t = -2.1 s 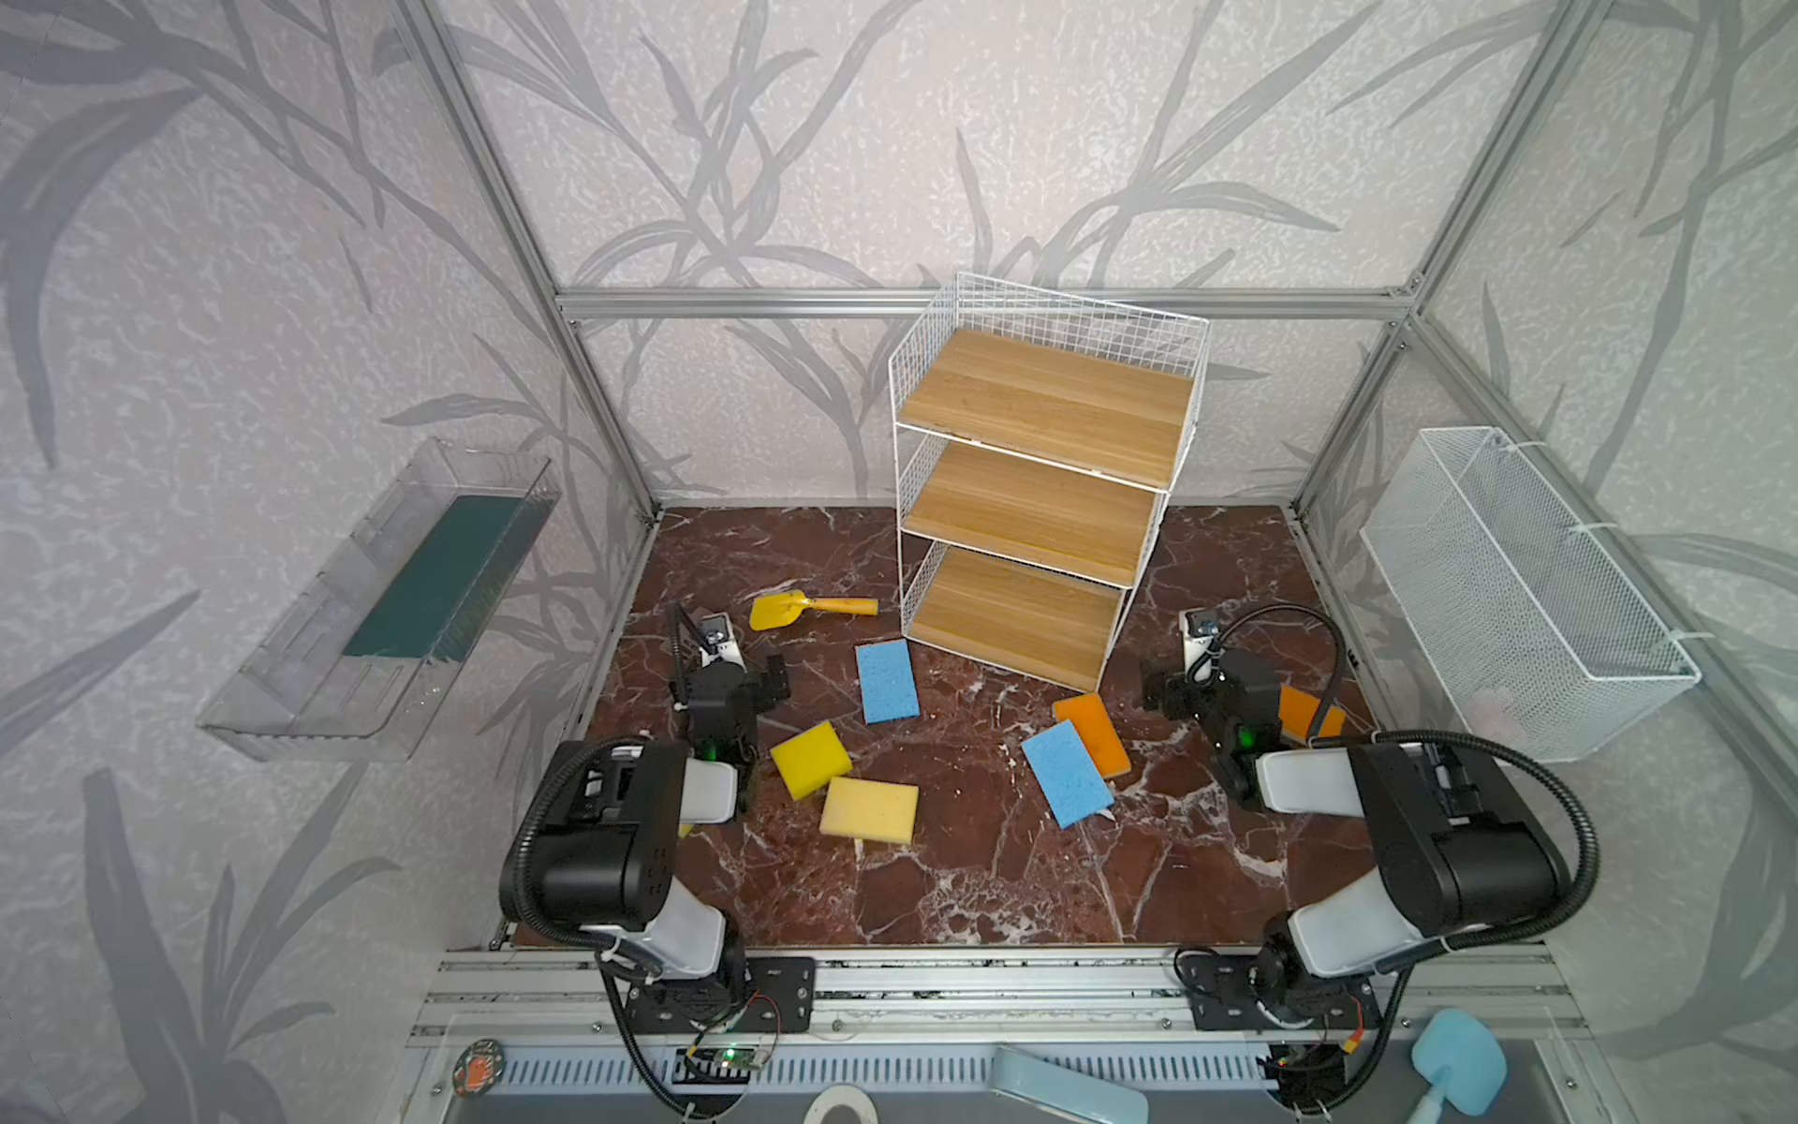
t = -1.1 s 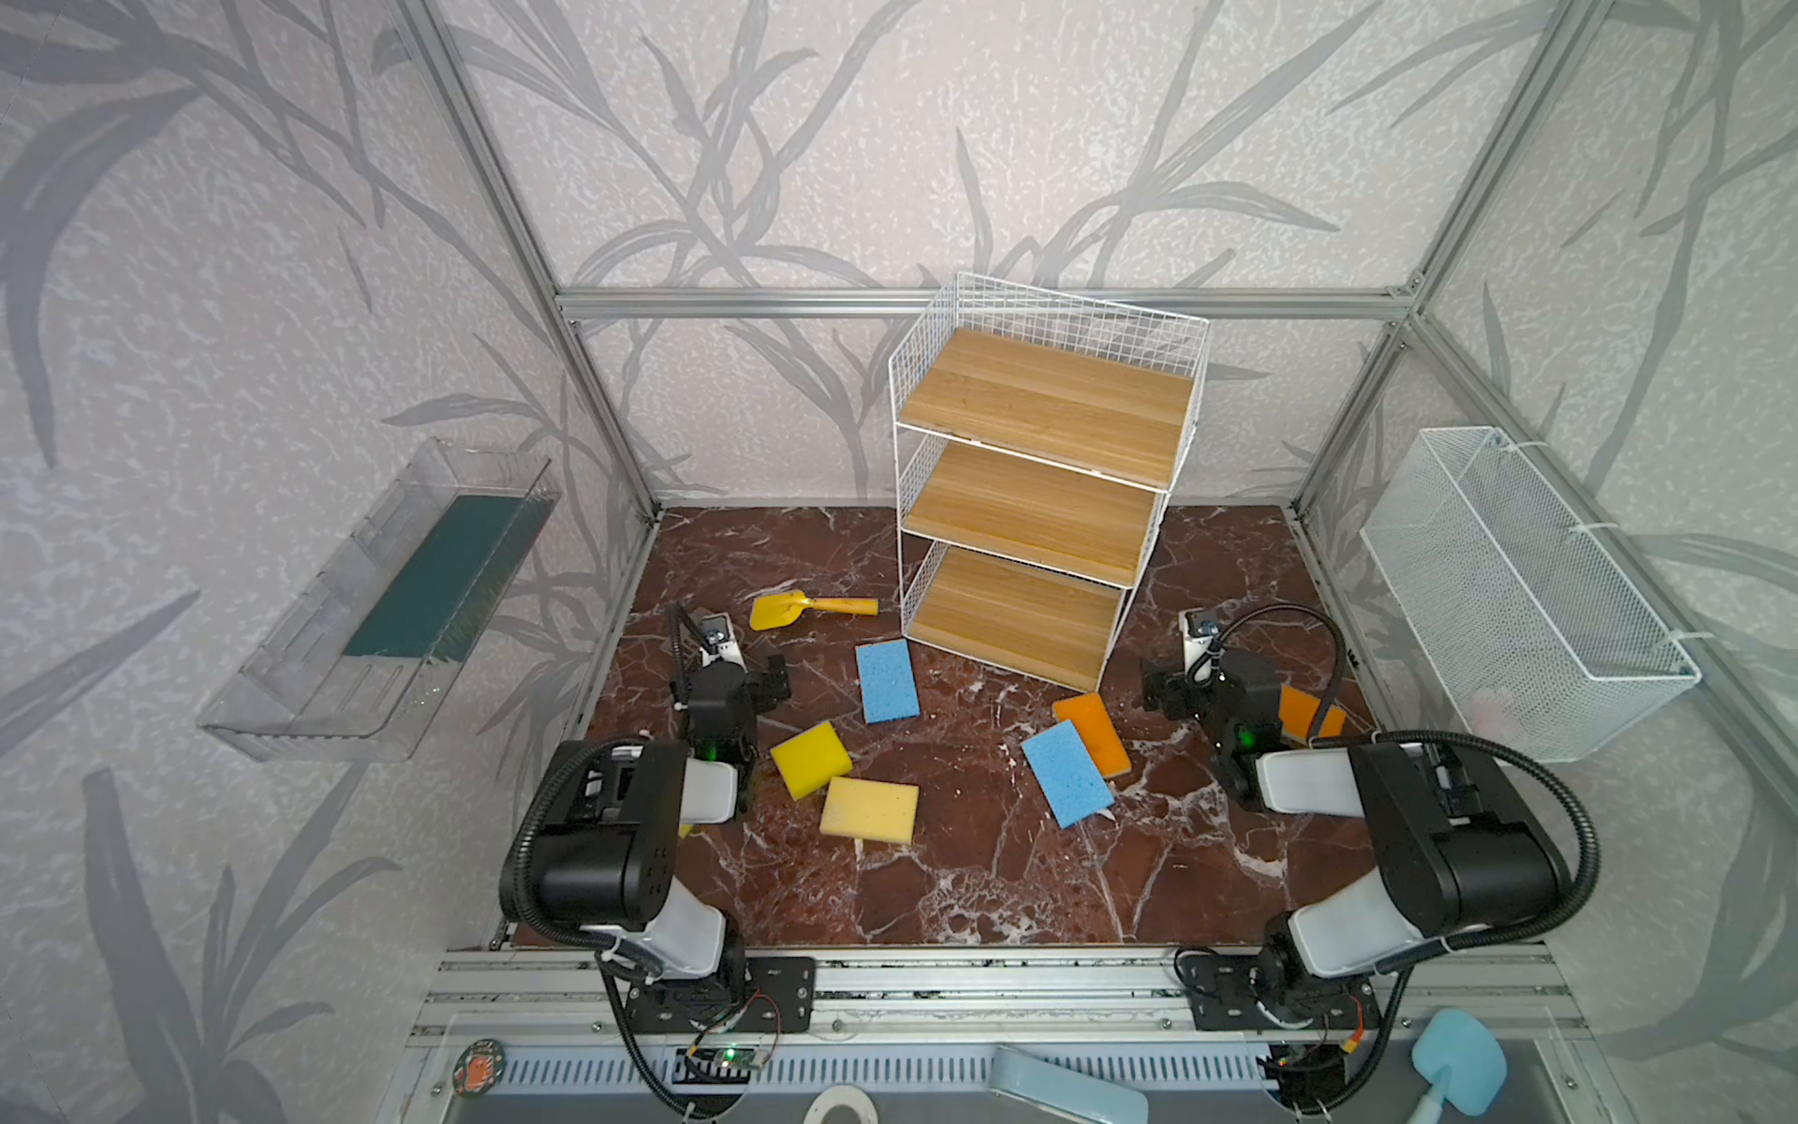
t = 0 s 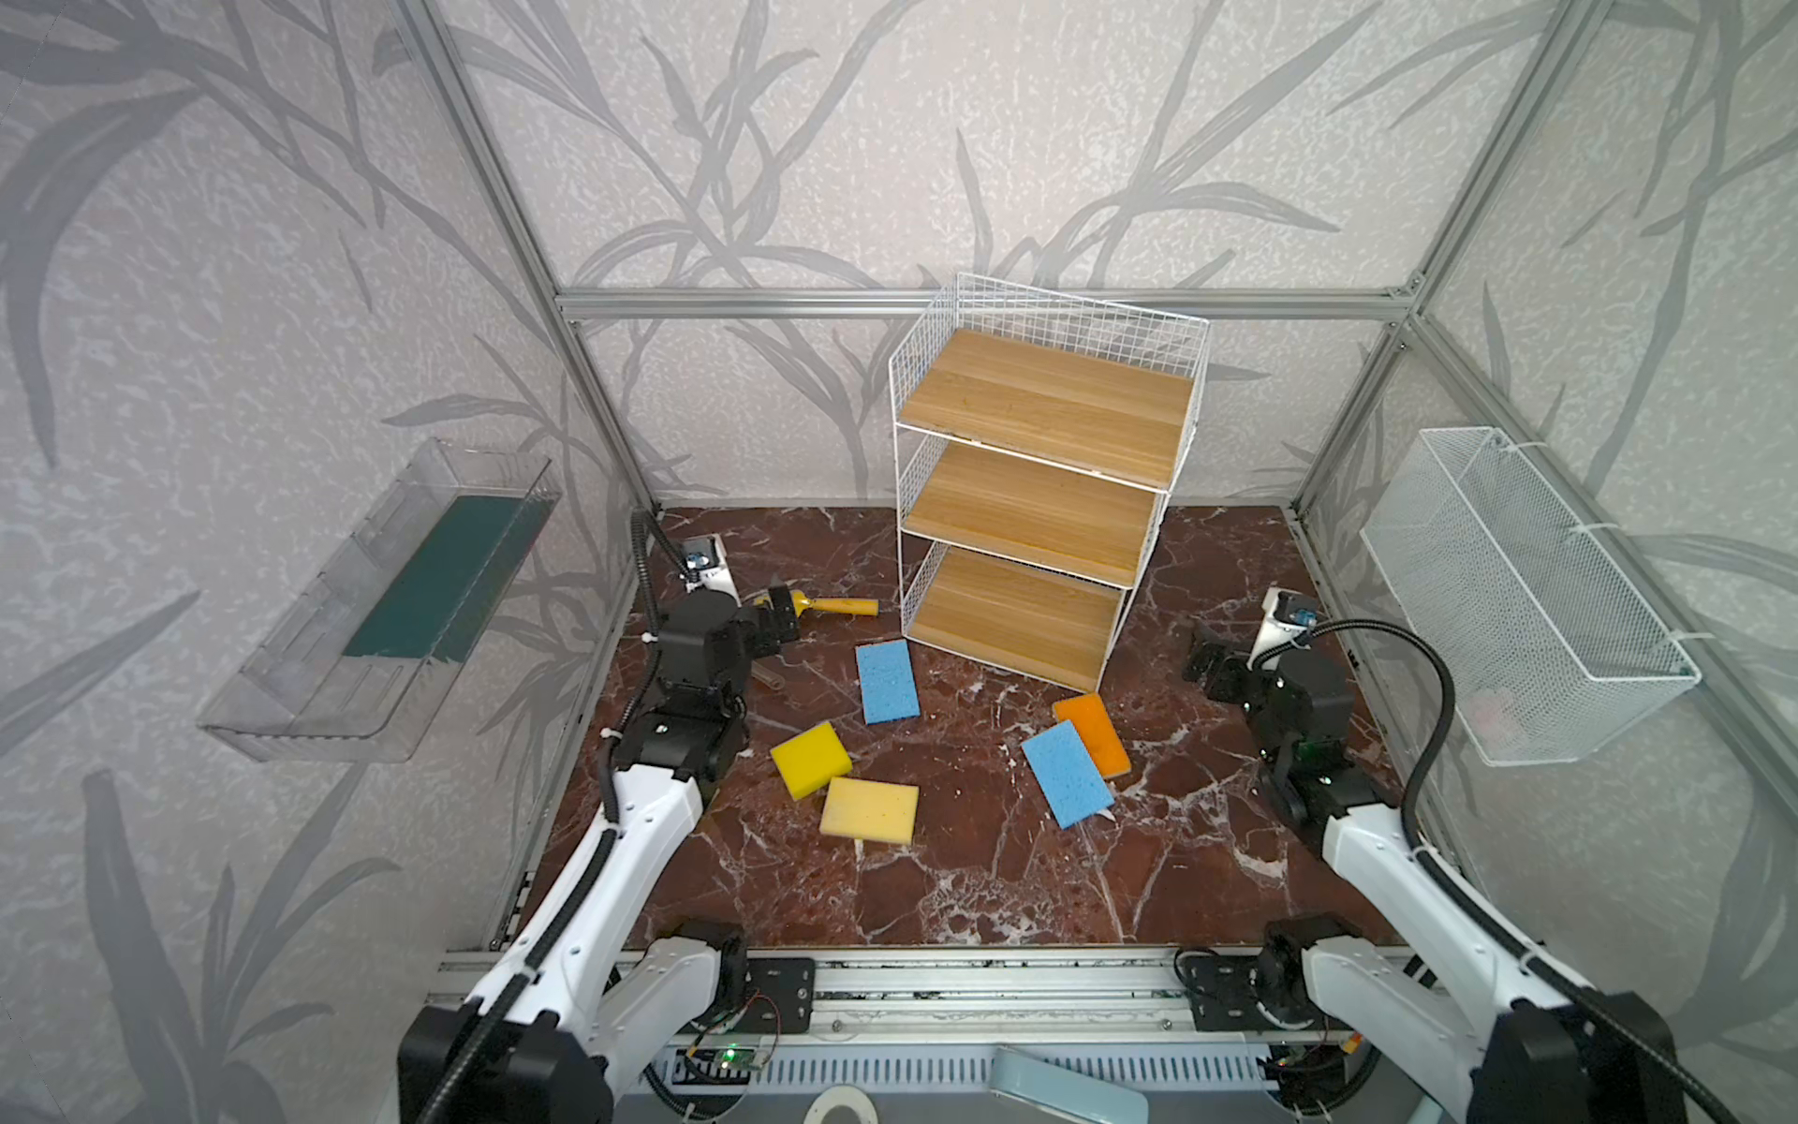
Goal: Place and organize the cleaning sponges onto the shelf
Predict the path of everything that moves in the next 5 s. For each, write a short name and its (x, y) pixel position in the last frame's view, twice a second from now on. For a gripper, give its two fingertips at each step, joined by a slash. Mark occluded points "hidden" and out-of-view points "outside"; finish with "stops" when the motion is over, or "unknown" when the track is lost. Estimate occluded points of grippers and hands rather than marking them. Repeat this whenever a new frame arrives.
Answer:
blue sponge: (888, 680) (888, 680) (888, 680) (888, 680) (888, 680) (889, 680) (904, 683) (955, 692) (997, 666) (1037, 640) (1056, 629)
robot's left gripper: (699, 593)/(778, 580) (802, 668)/(856, 658) (854, 707)/(888, 698) (859, 696)/(883, 688) (859, 706)/(883, 698) (859, 707)/(880, 701) (875, 708)/(878, 707) (930, 707)/(931, 707) (975, 677)/(976, 677) (1012, 653)/(1013, 653) (1031, 635)/(1032, 635)
robot's right gripper: (1196, 622)/(1270, 636) (1188, 681)/(1239, 700) (1160, 702)/(1202, 721) (1150, 699)/(1190, 719) (1146, 700)/(1186, 719) (1146, 700)/(1186, 719) (1147, 698)/(1187, 716) (1156, 690)/(1198, 709) (1157, 696)/(1199, 718) stops

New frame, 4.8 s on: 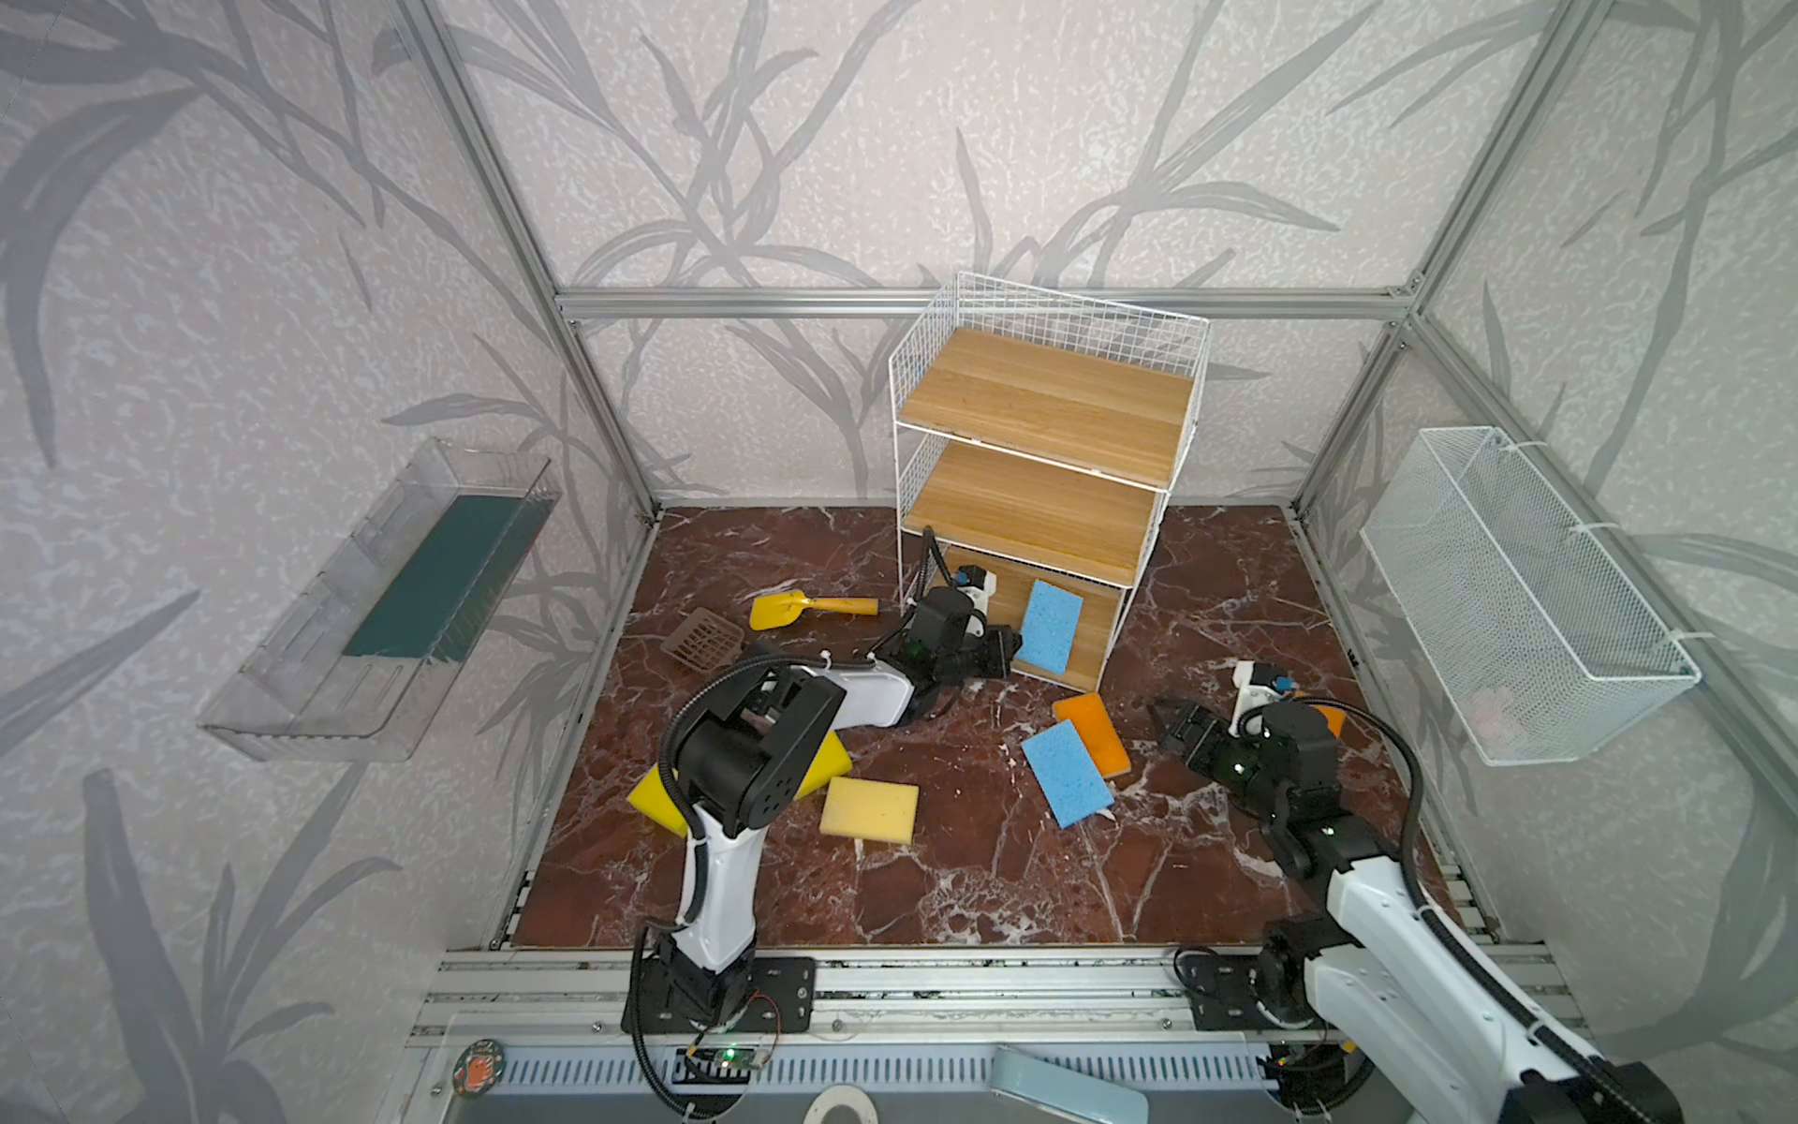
blue sponge: (1068, 773) (1068, 773) (1068, 773) (1068, 773) (1068, 773) (1068, 773) (1067, 773) (1066, 773) (1054, 767) (1022, 747) (1021, 745)
robot's left gripper: (1021, 640)/(1021, 640) (1036, 645)/(1037, 645) (1043, 645)/(1044, 645) (1045, 647)/(1054, 646) (1031, 652)/(1061, 650) (1020, 676)/(1056, 678) (981, 735)/(1020, 741) (971, 752)/(1009, 756) (972, 748)/(1010, 752) (927, 750)/(969, 755) (932, 751)/(972, 760)
robot's right gripper: (1149, 703)/(1191, 725) (1148, 702)/(1190, 724) (1148, 702)/(1189, 723) (1147, 702)/(1188, 723) (1147, 701)/(1188, 723) (1137, 717)/(1176, 734) (1111, 761)/(1148, 766) (1085, 793)/(1112, 793) (1058, 810)/(1081, 808) (976, 811)/(1002, 805) (998, 778)/(1028, 763)

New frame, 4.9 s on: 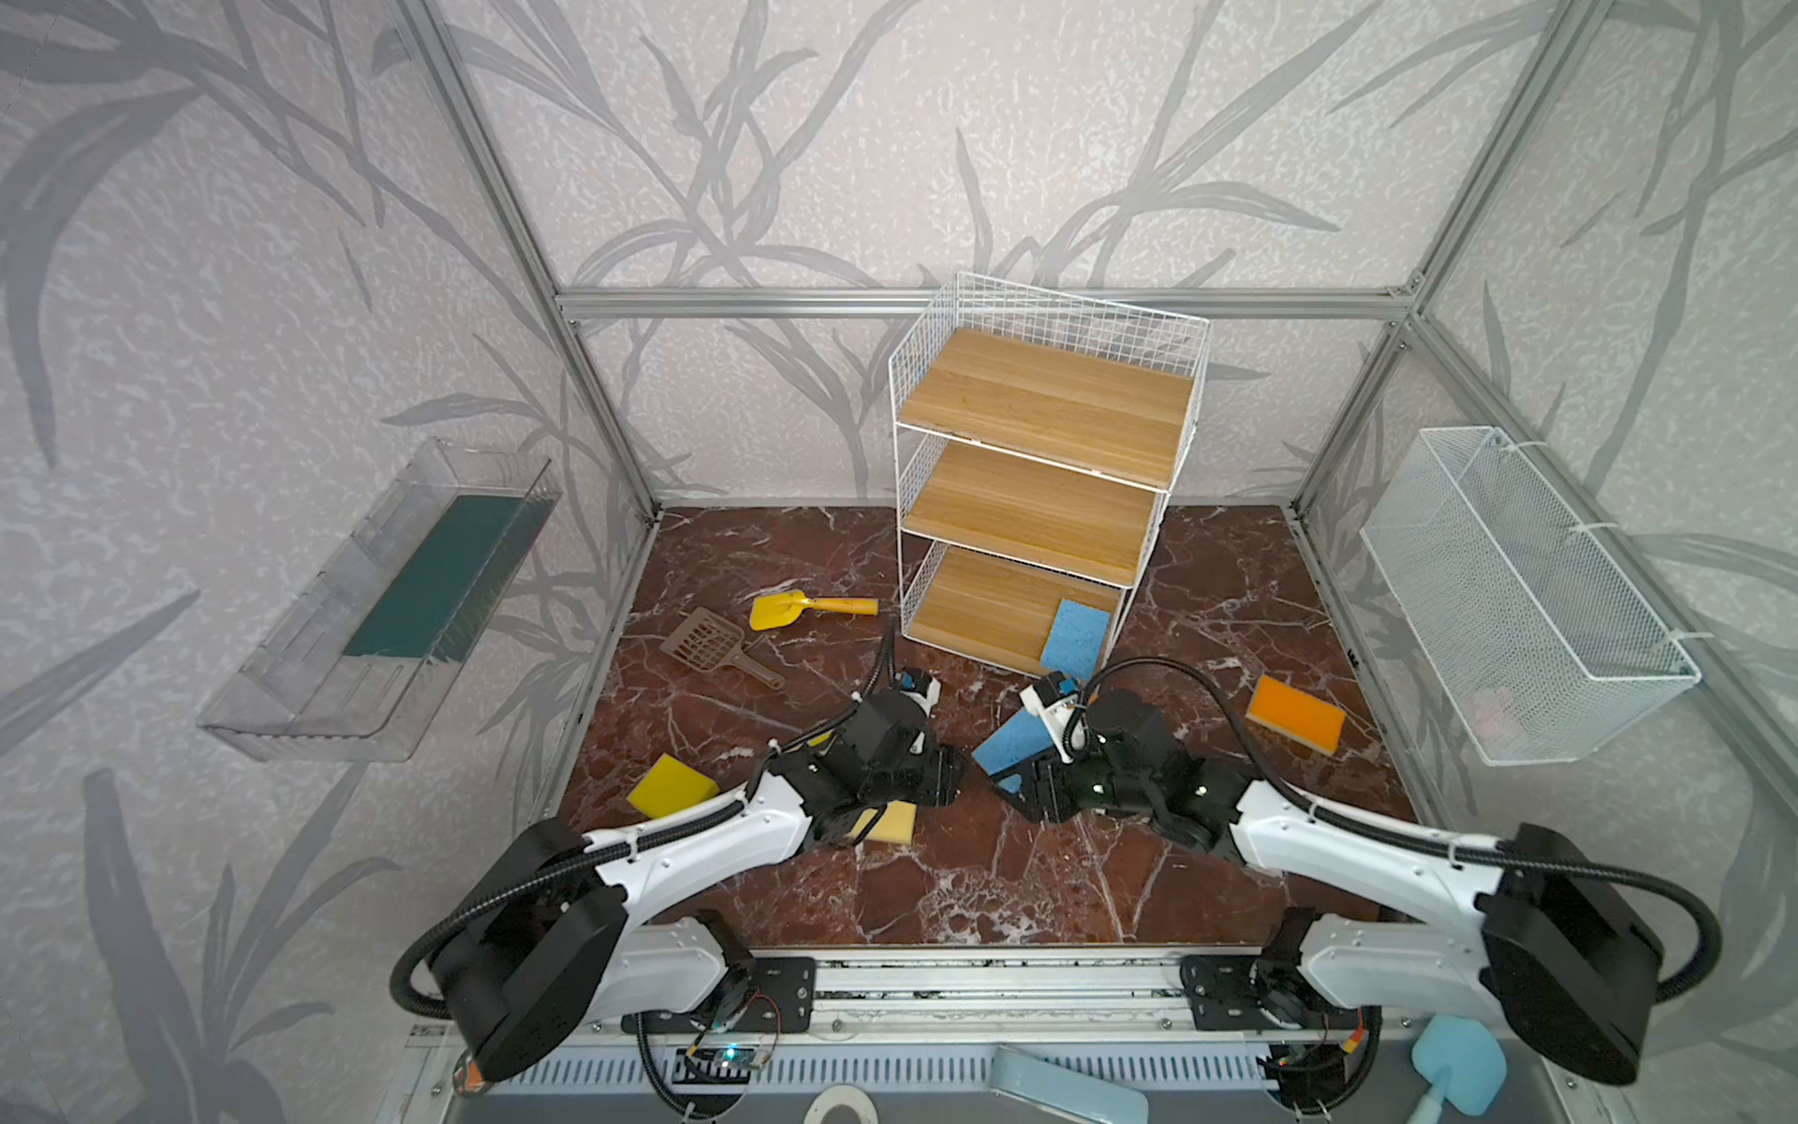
blue sponge: (1020, 745) (1025, 747) (1025, 747) (1004, 717) (983, 676) (988, 633) (1014, 615) stops
robot's left gripper: (926, 757)/(966, 765) (964, 742)/(993, 748) (977, 745)/(997, 749) (981, 750)/(983, 750) (935, 694)/(936, 694) (960, 652)/(961, 652) (988, 635)/(989, 635) stops
robot's right gripper: (988, 785)/(1018, 770) (1080, 746)/(1112, 740) stops

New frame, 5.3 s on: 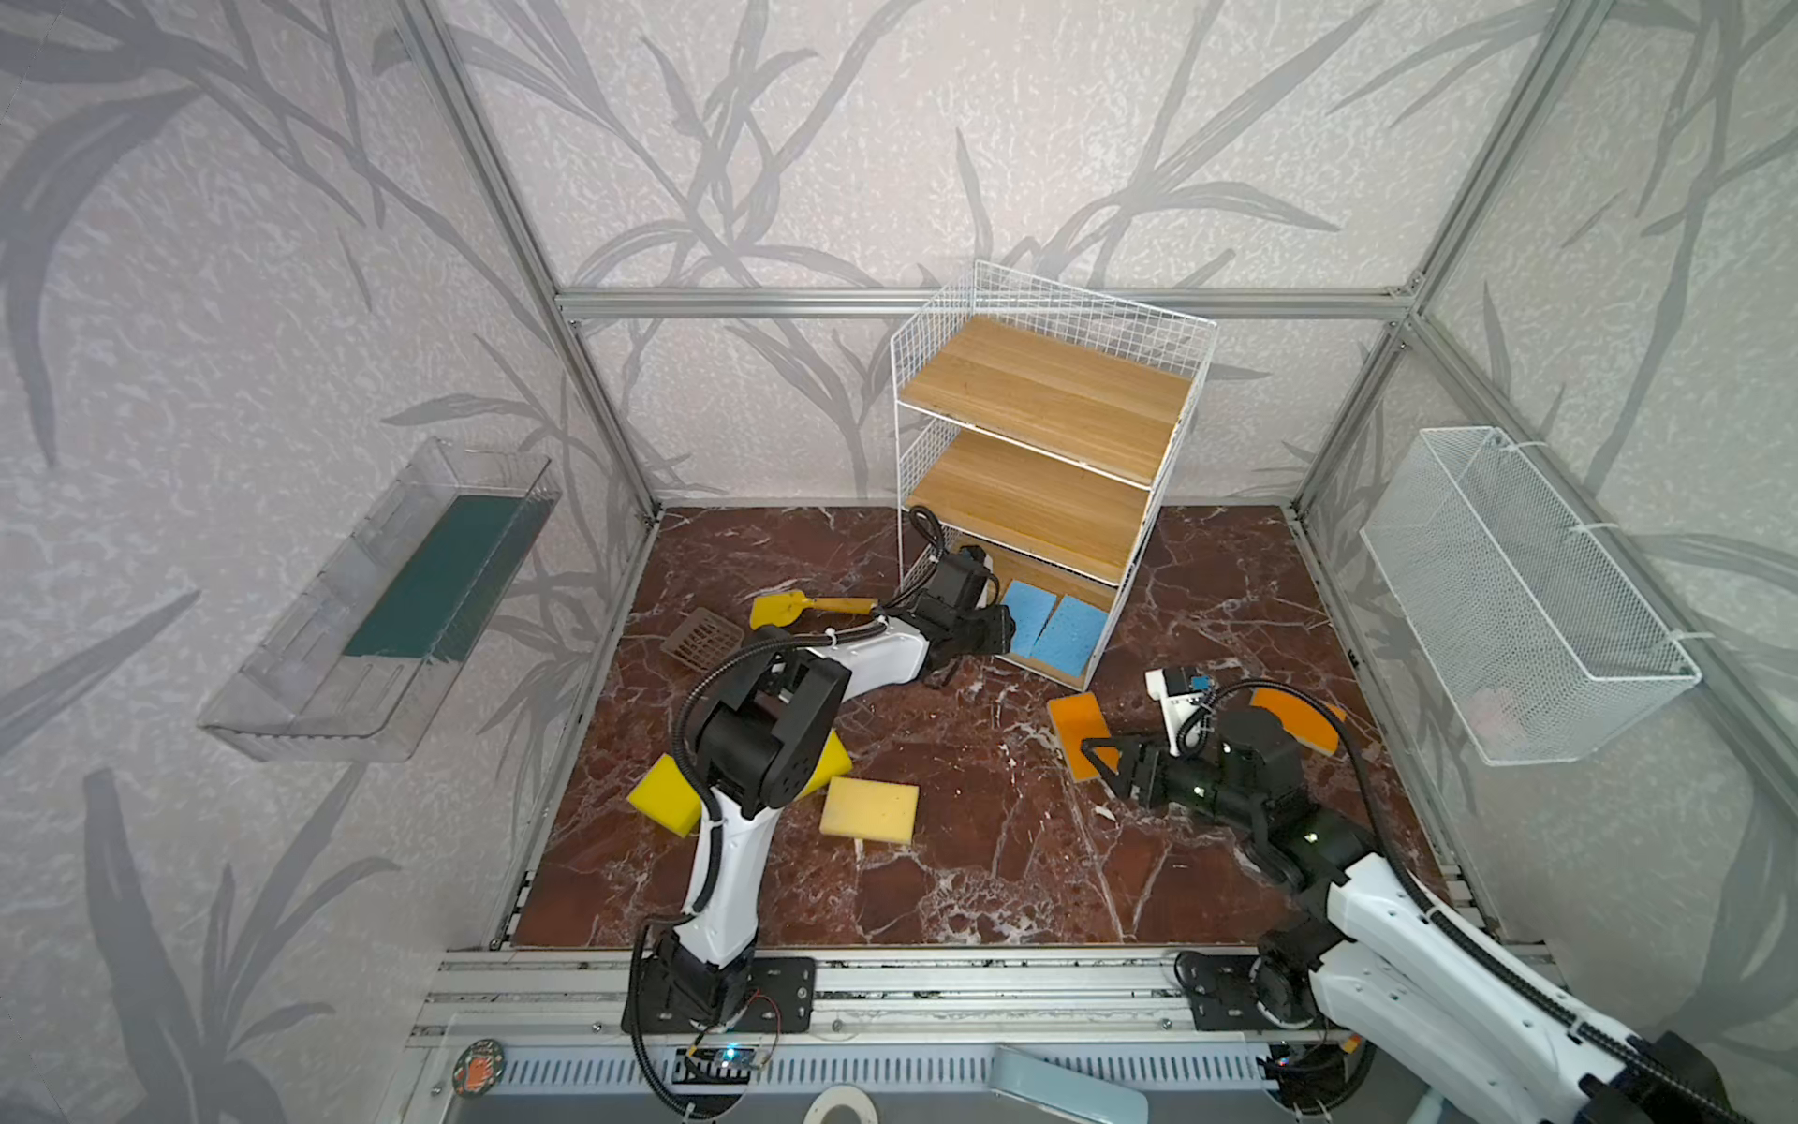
orange sponge: (1087, 736) (1087, 736) (1087, 736) (1087, 736) (1075, 732) (1057, 725) (1046, 710) (1053, 700) (1044, 679) (1024, 605) (1056, 551)
robot's left gripper: (987, 625)/(1014, 626) (974, 642)/(1014, 644) (968, 693)/(1016, 700) (937, 729)/(986, 737) (932, 729)/(981, 738) (973, 742)/(1001, 747) (1013, 736)/(1040, 745) (1028, 740)/(1043, 744) (1025, 725)/(1026, 725) (997, 649)/(998, 650) (1034, 587)/(1035, 587)
robot's right gripper: (1083, 745)/(1113, 739) (1084, 748)/(1114, 744) (1105, 738)/(1138, 746) (1104, 744)/(1133, 756) (1081, 752)/(1088, 755) (1076, 742)/(1077, 743) (1068, 728)/(1069, 728) (1072, 720)/(1073, 720) (1070, 707)/(1092, 712) (1124, 679)/(1150, 691) (1131, 680)/(1155, 692)

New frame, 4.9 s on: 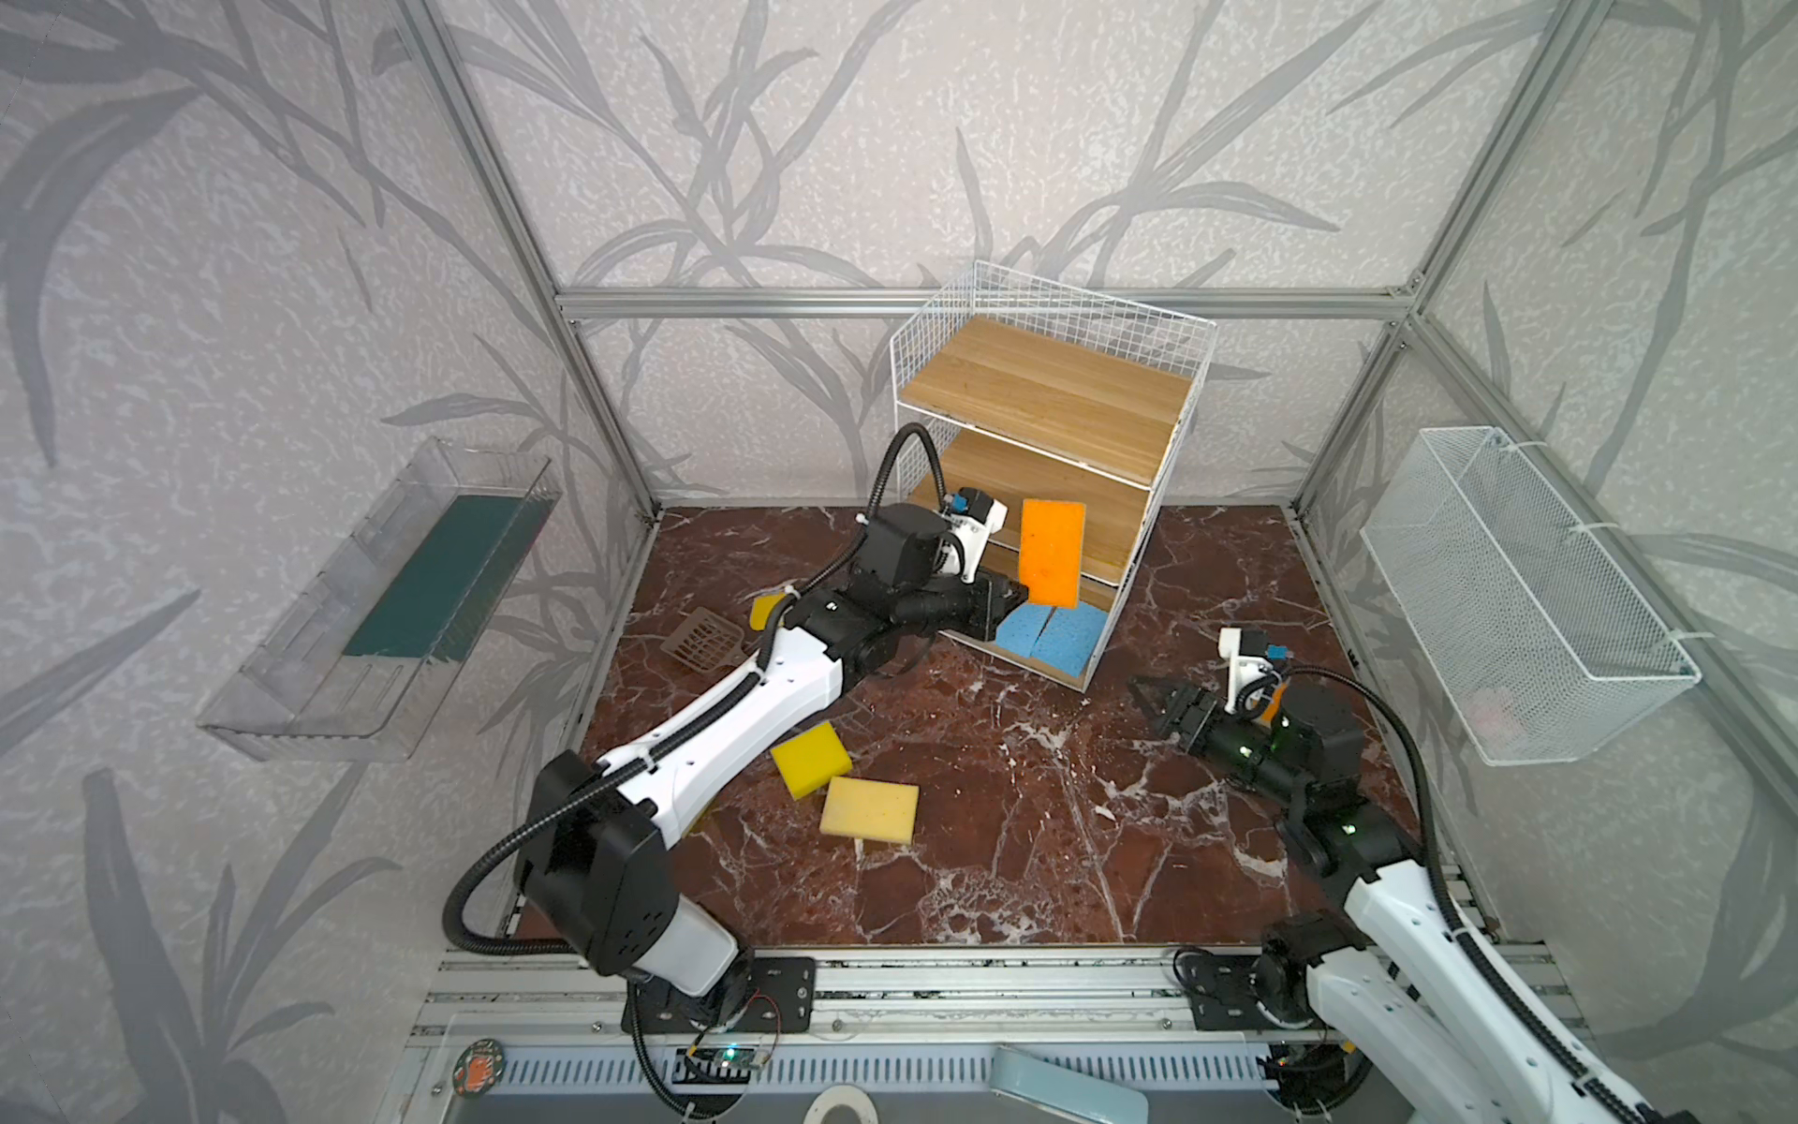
orange sponge: (1051, 554) (1075, 541) (1087, 522) (1099, 522) stops
robot's left gripper: (1026, 593)/(1027, 594) (1049, 573)/(1050, 574) (1060, 559)/(1061, 559) (1067, 552)/(1069, 553) (1053, 547)/(1078, 555) (1051, 544)/(1077, 551) (1035, 542)/(1062, 548) (1029, 556)/(1033, 557) (1064, 577)/(1065, 577) (1074, 563)/(1075, 563) (1047, 578)/(1070, 584)

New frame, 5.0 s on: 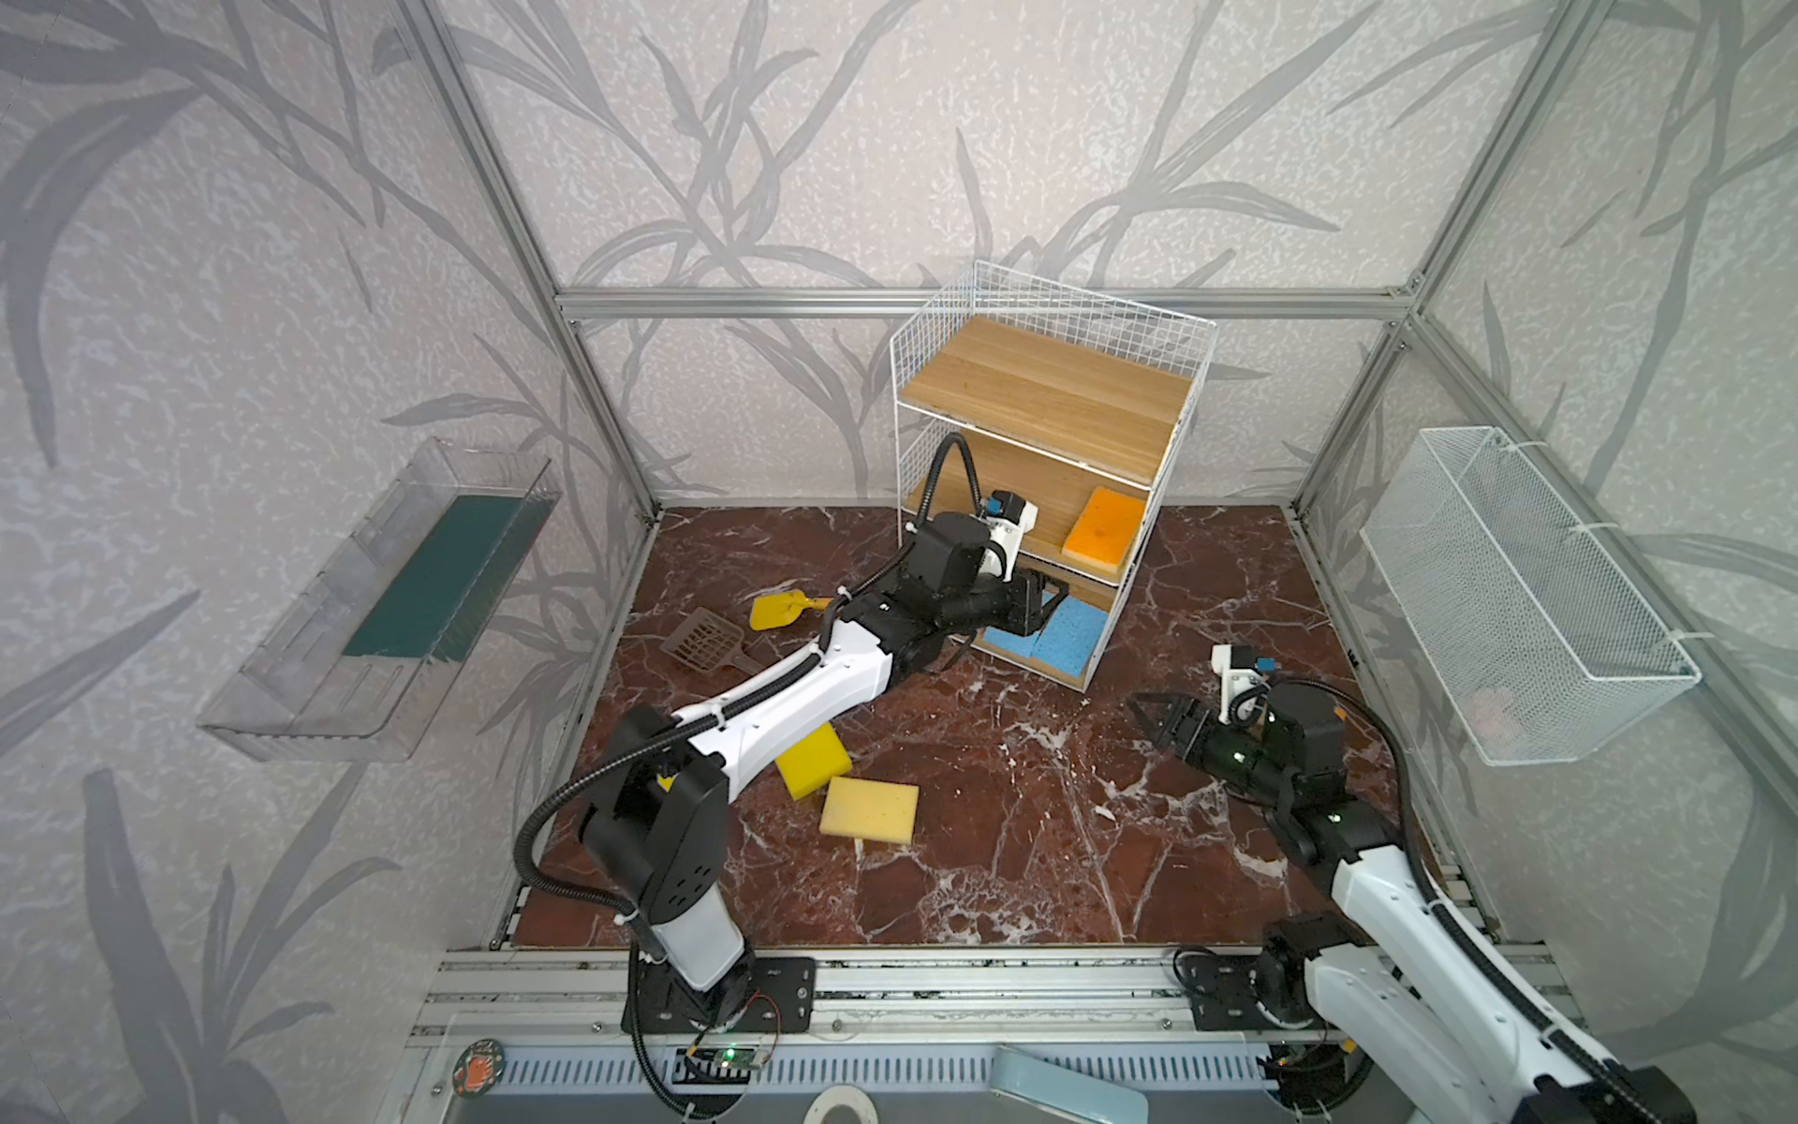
orange sponge: (1298, 717) (1298, 717) hidden (1298, 717) (1297, 713) (1262, 707) (1148, 723) (1093, 773) stops
robot's left gripper: (1043, 581)/(1067, 588) (985, 648)/(1015, 656) (960, 726)/(988, 730) (955, 738)/(981, 741) (958, 735)/(983, 738) (958, 733)/(984, 736) (958, 737)/(983, 739) (952, 730)/(979, 732) (1000, 726)/(1026, 732) (1037, 735)/(1061, 742) (1044, 762)/(1066, 769)
robot's right gripper: (1130, 698)/(1157, 713) (1195, 689)/(1239, 716) (1249, 686)/(1299, 723) (1246, 671)/(1289, 695) (1241, 688)/(1277, 705) (1245, 690)/(1248, 691) (1129, 705)/(1132, 705) (1028, 765)/(1056, 762) (1092, 734)/(1119, 739) (1123, 713)/(1161, 728) (1125, 708)/(1162, 724)

